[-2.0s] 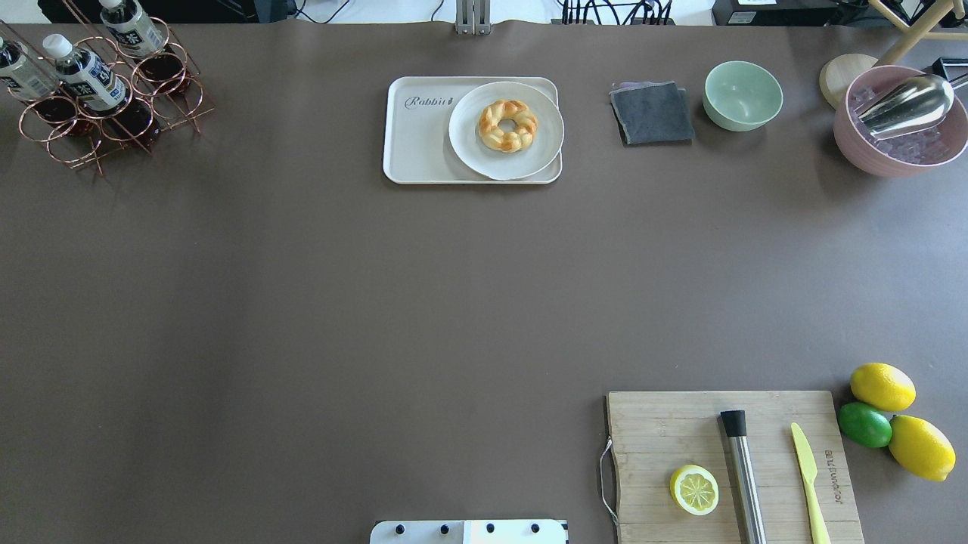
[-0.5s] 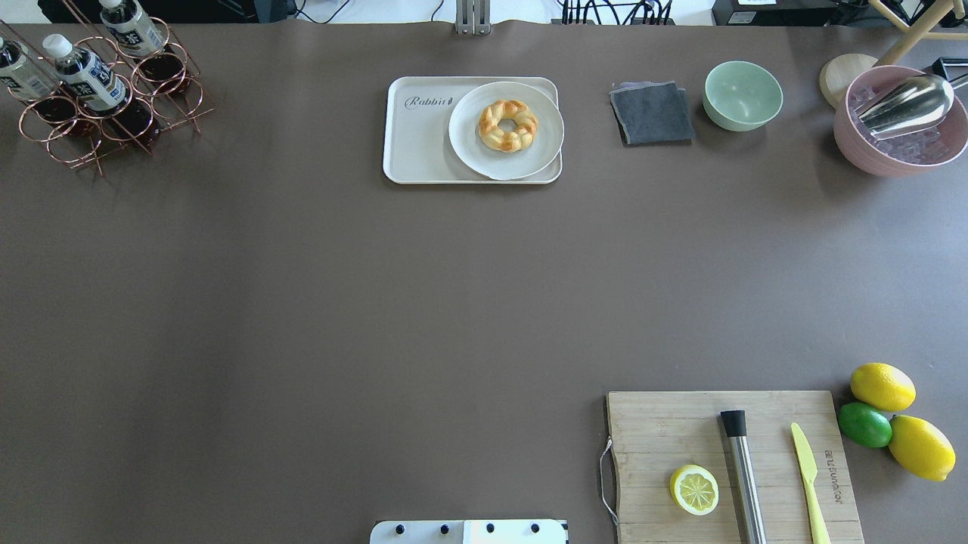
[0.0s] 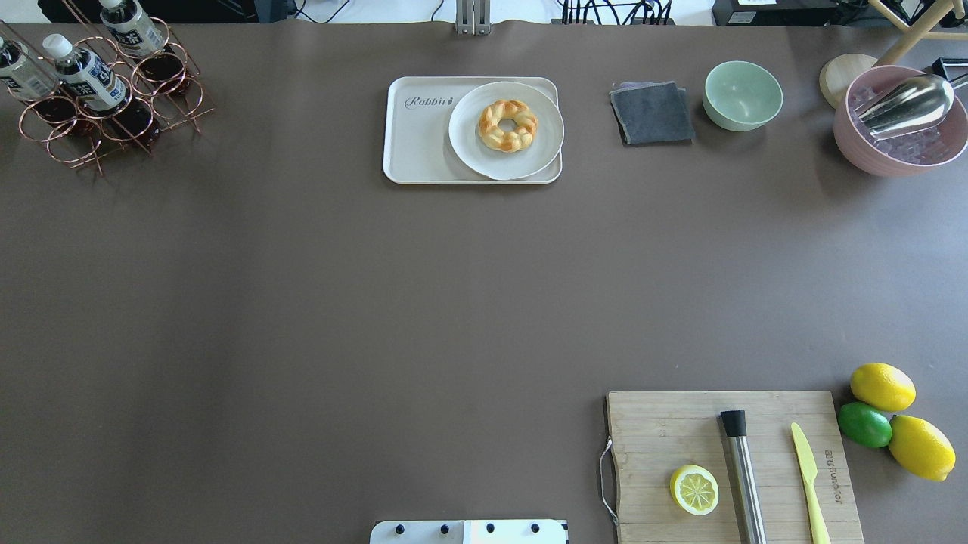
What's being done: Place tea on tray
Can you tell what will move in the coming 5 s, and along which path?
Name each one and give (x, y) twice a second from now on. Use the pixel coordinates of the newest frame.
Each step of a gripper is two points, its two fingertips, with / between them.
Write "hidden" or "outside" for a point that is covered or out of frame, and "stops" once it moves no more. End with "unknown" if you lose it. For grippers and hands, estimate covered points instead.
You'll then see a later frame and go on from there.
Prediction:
robot's left gripper: outside outside outside outside outside outside outside outside outside/(34, 121) (21, 91)/(79, 96) (44, 78)/(97, 83)

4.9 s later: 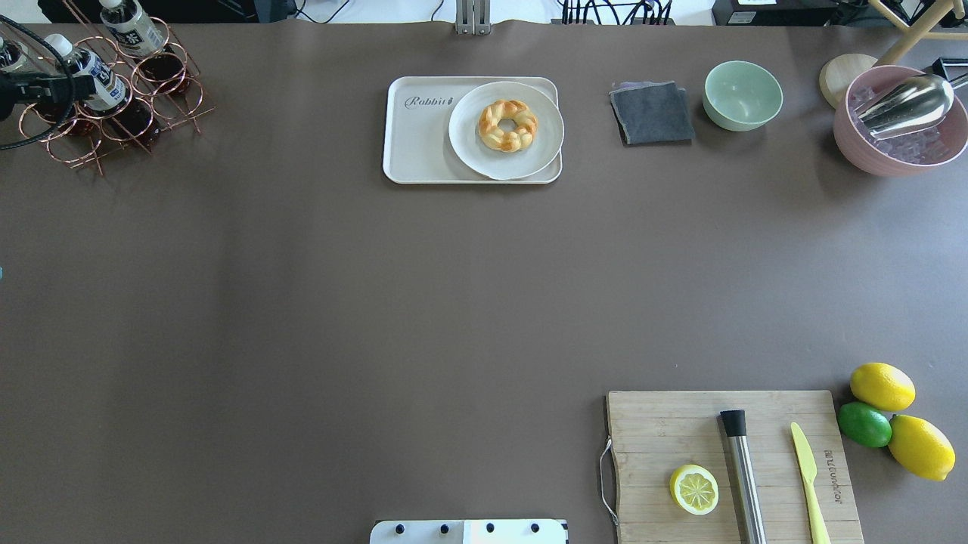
tea bottle with white cap: (104, 91) (104, 91) (104, 91) (104, 91) (104, 91) (104, 91) (105, 91) (106, 91) (102, 89) (89, 80) (72, 68)
robot's left gripper: (43, 79)/(96, 84) (41, 65)/(96, 76) (36, 47)/(87, 59) (39, 37)/(83, 46) (44, 34)/(87, 44) (48, 36)/(89, 45) (48, 41)/(89, 50) (58, 43)/(86, 49) (62, 44)/(84, 49) (39, 30)/(61, 34) (21, 15)/(42, 18)

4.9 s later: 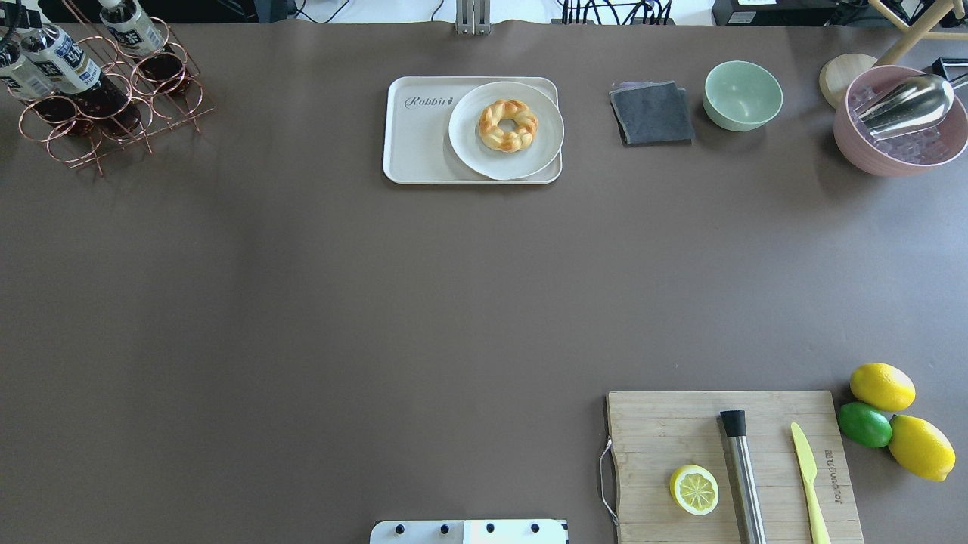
tea bottle with white cap: (76, 71) (56, 52) (37, 32) (42, 18) (109, 20) (224, 54) (330, 101) hidden hidden hidden hidden
robot's left gripper: (24, 18)/(46, 21) outside outside outside outside outside (305, 58)/(332, 56) (397, 129)/(424, 128) (448, 177)/(475, 176) (462, 203)/(488, 203) (474, 238)/(500, 239)

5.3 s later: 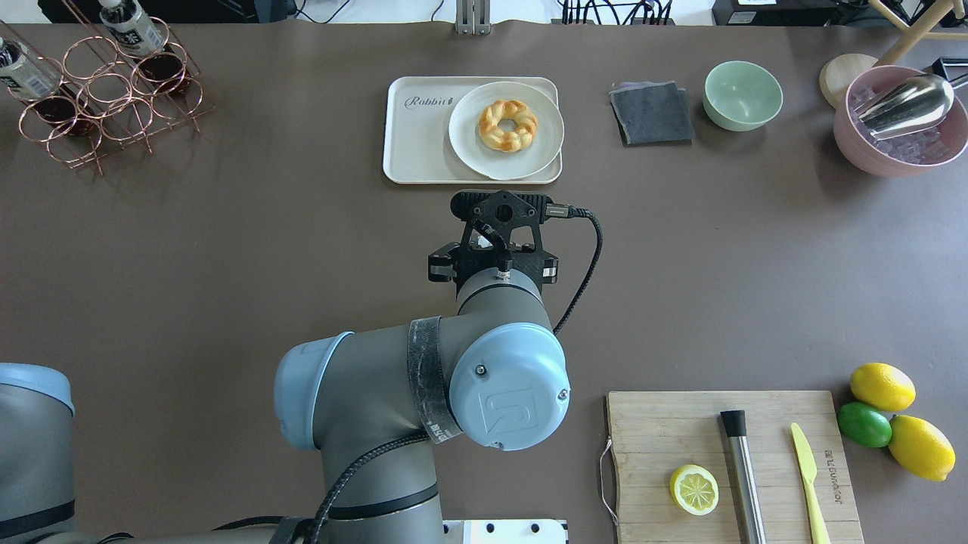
robot's left gripper: (477, 247)/(502, 248) (477, 250)/(503, 251) (455, 247)/(520, 249) (444, 224)/(518, 227) (382, 143)/(456, 146) (229, 70)/(304, 81) (4, 13)/(82, 37) outside outside outside outside
robot's right gripper: outside outside outside outside (900, 111)/(955, 110) (750, 94)/(811, 99) (588, 115)/(655, 129) (518, 139)/(591, 158) (484, 173)/(558, 192) (473, 199)/(546, 216) (469, 224)/(541, 238)

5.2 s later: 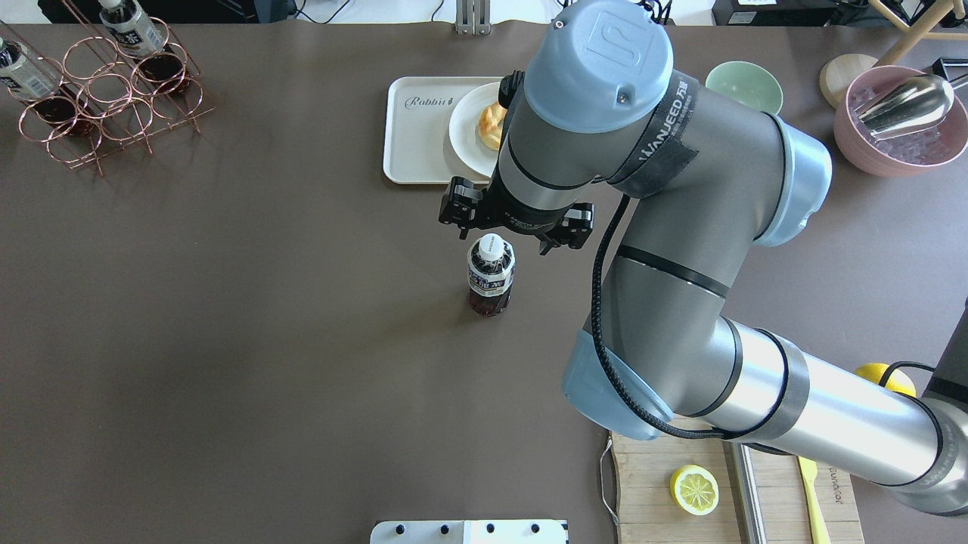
tea bottle with white cap: (490, 277) (490, 277) (490, 277) (490, 277) (493, 276) (496, 255) (480, 220) hidden (428, 127) (422, 98) (423, 94)
robot's right gripper: (465, 234)/(537, 248) (457, 249)/(528, 260) (464, 239)/(529, 249) (466, 244)/(527, 253) (486, 250)/(512, 253) (487, 233)/(512, 237) (484, 199)/(510, 203) (439, 139)/(464, 142) (414, 83)/(438, 85) (409, 56)/(432, 59) (413, 55)/(435, 57)

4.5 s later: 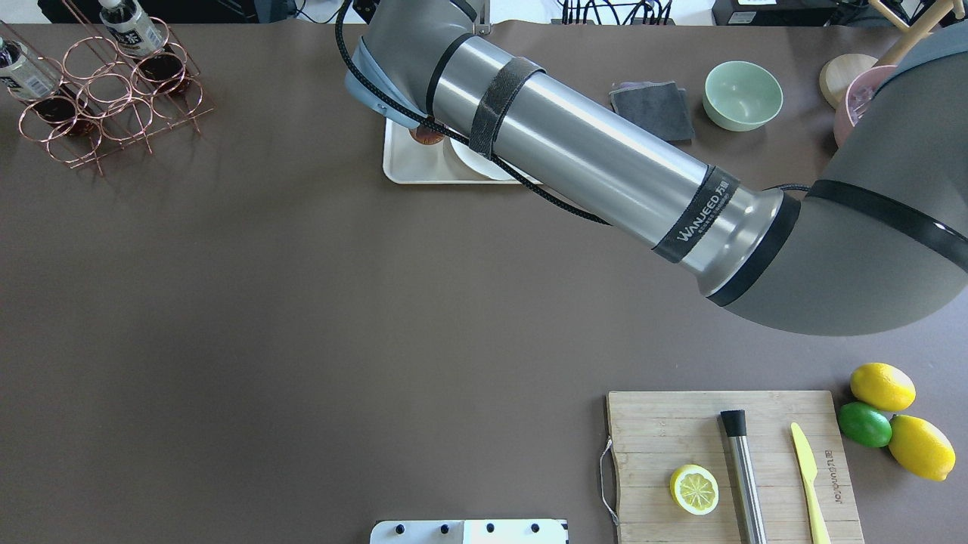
robot's right gripper: (409, 56)/(431, 58) (413, 55)/(435, 57) (408, 59)/(430, 60) (404, 60)/(426, 61) (401, 58)/(424, 59) (383, 51)/(443, 54) (373, 22)/(440, 28) (505, 47)/(580, 42) (751, 101)/(828, 89) outside outside

